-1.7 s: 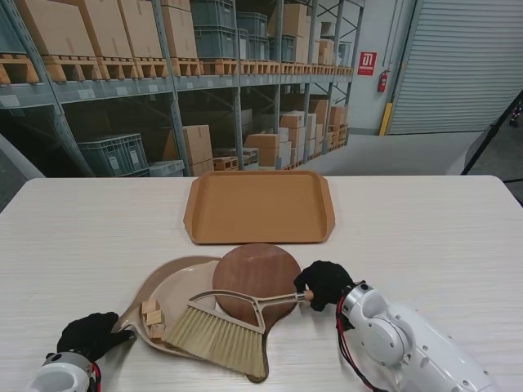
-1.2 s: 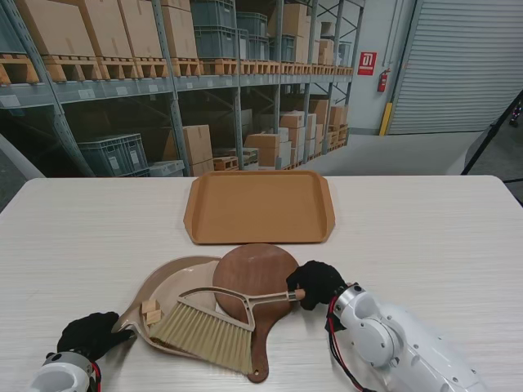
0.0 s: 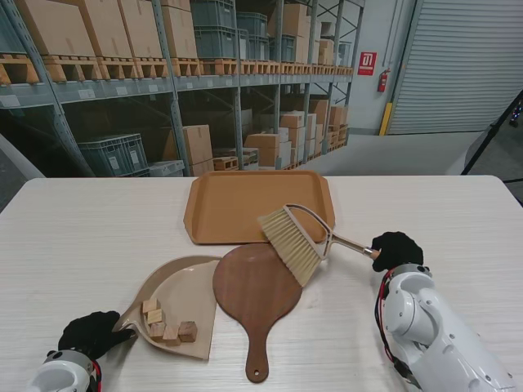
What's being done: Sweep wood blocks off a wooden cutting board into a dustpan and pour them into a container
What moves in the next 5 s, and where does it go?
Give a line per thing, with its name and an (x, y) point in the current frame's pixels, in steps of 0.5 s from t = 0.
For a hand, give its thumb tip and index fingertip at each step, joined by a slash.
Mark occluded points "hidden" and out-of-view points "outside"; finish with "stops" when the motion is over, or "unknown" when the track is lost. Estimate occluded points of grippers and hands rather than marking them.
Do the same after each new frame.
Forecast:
hand brush with wooden handle: (320, 245) (353, 247) (380, 250) (389, 254) stops
right robot hand: (375, 267)/(373, 249) (402, 271)/(403, 254) (425, 276)/(428, 260) (428, 283)/(433, 267) (430, 285)/(436, 268) (431, 285)/(437, 266) (430, 284)/(438, 263) (426, 278)/(432, 257) (390, 260)/(391, 241) (338, 236)/(340, 221) (303, 227)/(306, 214)

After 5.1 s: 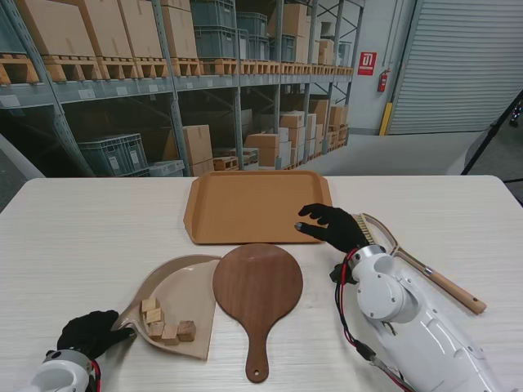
beige dustpan: (168, 308) (154, 310) (147, 300) (151, 289) (159, 263) (168, 240) (177, 222) (184, 211) (187, 205) (187, 199) (186, 199)
small wooden cube: (150, 306) (133, 310) (125, 302) (128, 293) (137, 267) (147, 244) (156, 224) (165, 210) (170, 203) (175, 198) (201, 200)
small wooden cube: (154, 316) (139, 321) (132, 311) (136, 302) (143, 275) (152, 251) (162, 231) (170, 217) (177, 209) (184, 203) (212, 204)
small wooden cube: (156, 330) (141, 335) (137, 323) (141, 314) (148, 285) (157, 260) (167, 238) (175, 224) (177, 216) (177, 209) (175, 209)
small wooden cube: (171, 335) (156, 338) (154, 325) (157, 315) (163, 286) (171, 261) (180, 241) (187, 227) (188, 220) (188, 215) (186, 215)
darker wooden cube: (186, 331) (172, 333) (170, 318) (173, 309) (178, 280) (185, 257) (193, 238) (199, 226) (200, 220) (200, 216) (197, 217)
left robot hand: (133, 332)/(117, 315) (118, 336)/(100, 323) (114, 325)/(92, 314) (118, 317)/(95, 307) (127, 288)/(105, 278) (137, 262)/(117, 252) (148, 240)/(129, 229) (156, 224)/(139, 211) (159, 213)/(144, 199) (159, 204)/(146, 188) (157, 201)/(146, 185)
right robot hand: (297, 226)/(300, 214) (297, 232)/(301, 221) (294, 238)/(297, 229) (295, 239)/(297, 229) (296, 243)/(298, 236) (298, 247)/(299, 241) (296, 246)/(298, 240) (294, 243)/(296, 238) stops

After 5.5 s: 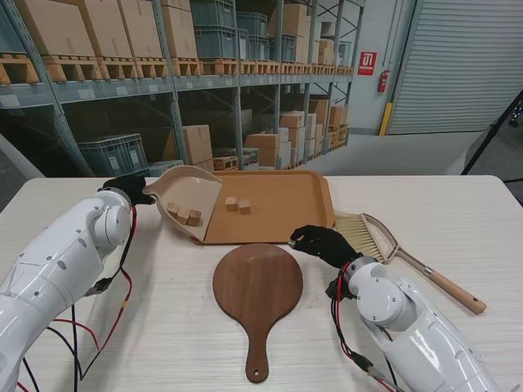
beige dustpan: (184, 200) (188, 197) (190, 194) (176, 186) (154, 199) (144, 219) (141, 233) (141, 238) stops
small wooden cube: (172, 210) (176, 208) (223, 212) (227, 212) stops
small wooden cube: (183, 216) (186, 215) (214, 223) stops
darker wooden cube: (194, 218) (197, 216) (230, 223) stops
left robot hand: (154, 200)/(145, 183) (158, 198)/(149, 180) (159, 196)/(151, 178) (147, 193)/(136, 176) (124, 211)/(112, 196) (116, 236)/(105, 221) (111, 258)/(99, 243) (110, 268)/(97, 251) (108, 267)/(90, 249) (116, 241)/(93, 225) (173, 211)/(156, 198)
right robot hand: (290, 244)/(292, 238) (290, 244)/(292, 238) (290, 244)/(292, 238) (291, 243)/(293, 238) (293, 242)/(296, 237) (295, 242)/(298, 238) (295, 243)/(298, 238) (295, 243)/(297, 238) (295, 243)/(298, 238) (293, 237)/(296, 233) (282, 225)/(284, 219)

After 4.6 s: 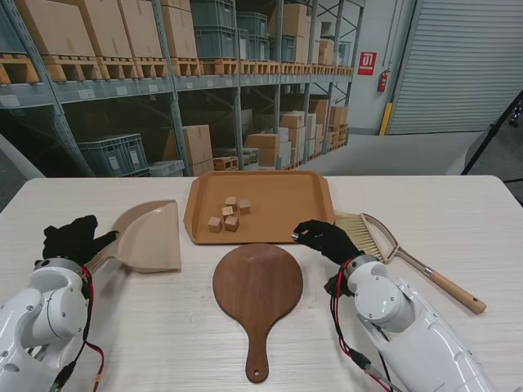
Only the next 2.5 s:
left robot hand: (118, 234)/(94, 218) (188, 204)/(174, 192) (220, 216)/(212, 214) (232, 234)/(223, 233) (230, 238)/(220, 238) (230, 238)/(220, 238)
right robot hand: (293, 236)/(296, 231) (279, 221)/(281, 216) (265, 225)/(267, 218) (266, 234)/(268, 228) stops

